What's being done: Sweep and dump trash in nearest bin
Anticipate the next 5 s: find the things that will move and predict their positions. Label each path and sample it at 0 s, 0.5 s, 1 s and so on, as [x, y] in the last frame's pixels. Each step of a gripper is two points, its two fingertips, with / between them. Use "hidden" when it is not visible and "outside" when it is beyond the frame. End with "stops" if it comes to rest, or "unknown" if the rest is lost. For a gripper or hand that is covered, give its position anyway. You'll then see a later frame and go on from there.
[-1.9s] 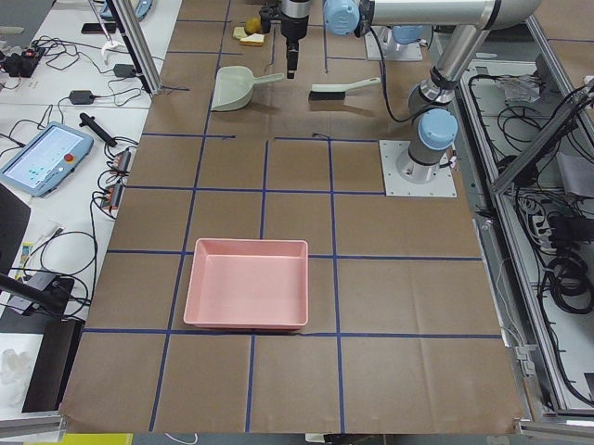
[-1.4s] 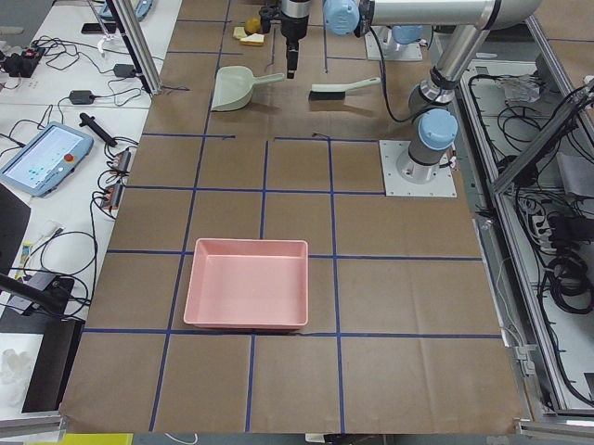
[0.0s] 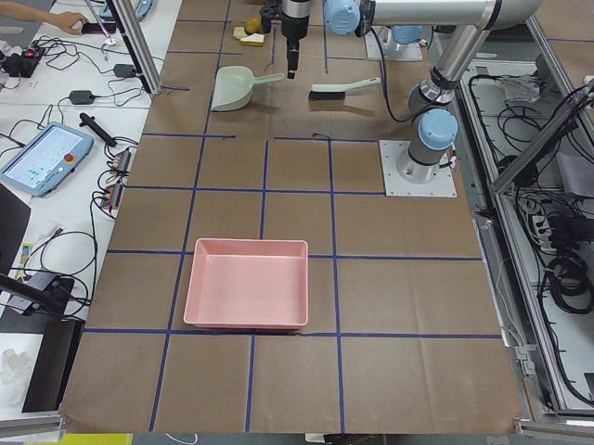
black smartphone: [97, 28] [86, 24] [75, 20] [64, 17] stops
robot's left gripper: [291, 78]/[290, 61] [297, 70]/[295, 53] [312, 64]/[309, 48] [335, 72]/[330, 56] [344, 72]/[341, 57] [357, 82]/[353, 68] [358, 82]/[356, 68] [364, 89]/[363, 75] [364, 90]/[363, 78] stops

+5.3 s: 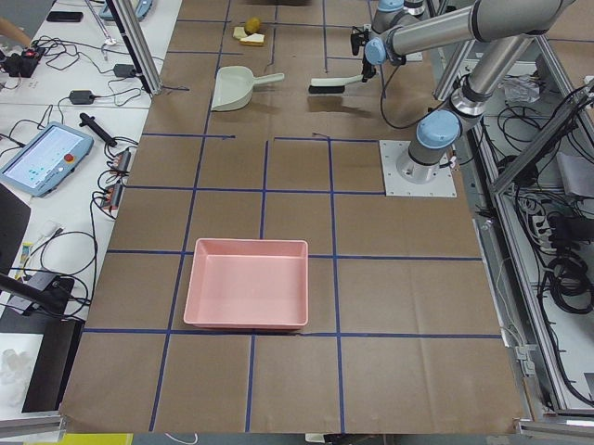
pale green hand brush with black bristles: [338, 84] [321, 89] [304, 93] [289, 97] [279, 98] [268, 99] [261, 100] stops
robot's left gripper: [364, 82]/[363, 78] [355, 83]/[355, 78] [335, 84]/[334, 80] [315, 89]/[314, 84] [295, 92]/[296, 87] stops
robot's right gripper: outside outside outside outside outside [262, 9]/outside [257, 32]/[258, 19] [259, 60]/[260, 46] [266, 78]/[266, 63] [266, 85]/[267, 71] [267, 87]/[268, 73]

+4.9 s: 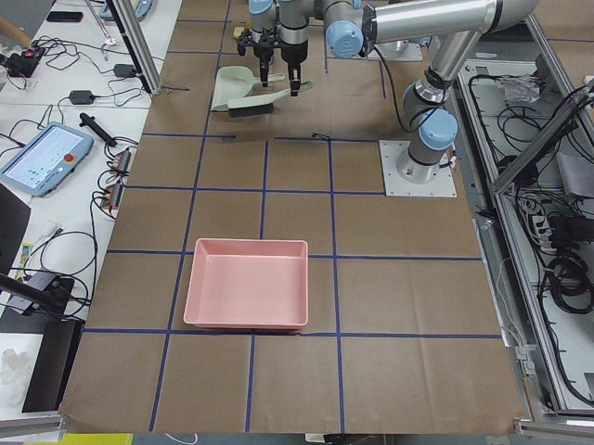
pale green hand brush with black bristles: [260, 102] [260, 102] [260, 102] [260, 102] [260, 102] [260, 102] [261, 101] [261, 99] [262, 93] [264, 78] [263, 64]
pale green dustpan: [238, 87] [238, 87] [238, 87] [238, 87] [238, 87] [235, 78] [231, 67] [229, 47] [230, 29] [234, 14] [236, 6]
robot's left gripper: [294, 96]/[294, 91] [294, 96]/[294, 91] [294, 96]/[294, 91] [294, 96]/[294, 91] [294, 96]/[294, 91] [294, 96]/[294, 90] [295, 95]/[294, 90] [295, 95]/[294, 89] [294, 93]/[294, 87] [296, 81]/[296, 75] [290, 62]/[292, 58]
robot's right gripper: [267, 87]/[268, 73] [267, 88]/[269, 74] [267, 89]/[268, 75] [267, 89]/[268, 77] [267, 86]/[267, 81] [265, 81]/[265, 76] [261, 65]/[262, 60] [258, 46]/[258, 41] [259, 18]/[258, 13] outside outside

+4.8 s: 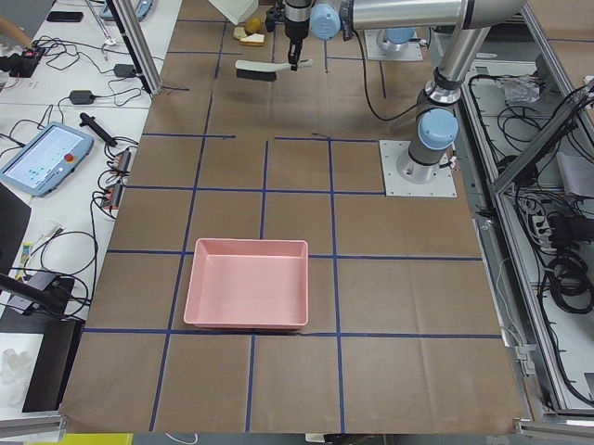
pale green hand brush with black bristles: [265, 70] [259, 56] [253, 42] [246, 34] [246, 32] [251, 34] [254, 35] [256, 36] [259, 33] [261, 24] [262, 19]
pale green dustpan: [236, 6] hidden hidden hidden [249, 2] [250, 4] [250, 7] [250, 9] stops
round yellow-brown food item: [252, 25] [252, 25] [252, 25] [252, 25] [252, 25] [252, 25] [252, 25] [252, 24] [252, 22] [251, 14] [251, 10]
robot's left gripper: [294, 70]/[295, 65] [284, 49]/[286, 44] [279, 37]/[280, 33] [271, 36]/[272, 33] [269, 32]/[271, 29] [273, 35]/[275, 32] [276, 38]/[277, 35] [278, 37]/[279, 34] [283, 34]/[284, 30] [284, 25]/[285, 21] [287, 13]/[288, 8]

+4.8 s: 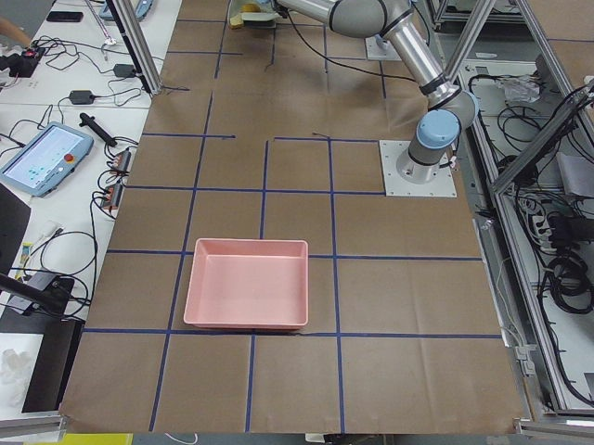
pale green hand brush with black bristles: [263, 19] [261, 19] [260, 19] [259, 19] [256, 21] [253, 23] [251, 25] [253, 25] [256, 24] [262, 27] [278, 41]
robot's left gripper: [286, 18]/[286, 13] [290, 7]/[291, 2] [289, 7]/[290, 1] [280, 17]/[280, 13] [275, 26]/[276, 21] [273, 27]/[273, 23] [275, 25]/[276, 20] [283, 13]/[283, 8] [281, 15]/[282, 10] [286, 23]/[287, 18] [305, 35]/[305, 31]

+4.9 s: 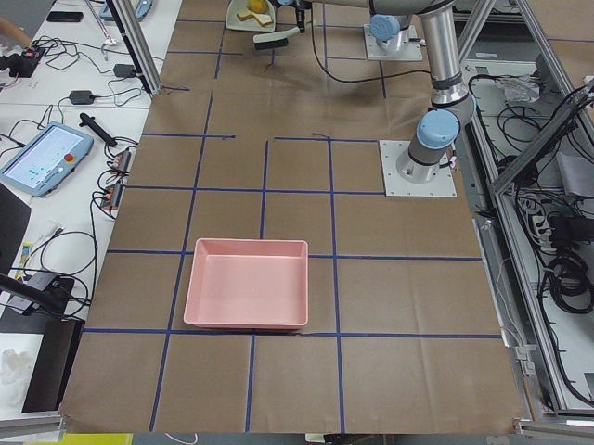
pale green hand brush with black bristles: [277, 39] [289, 54] [301, 69] [313, 83] [321, 86] [330, 88] [333, 88] [335, 88] [336, 89] stops
pale green dustpan: [251, 15] [254, 10] [257, 6] [260, 1] hidden hidden hidden hidden hidden hidden hidden
robot's left gripper: [302, 32]/[302, 28] [323, 52]/[323, 47] [335, 72]/[335, 67] [340, 82]/[339, 77] [348, 85]/[347, 80] [357, 85]/[356, 81] [360, 85]/[359, 81] [362, 86]/[361, 82] stops

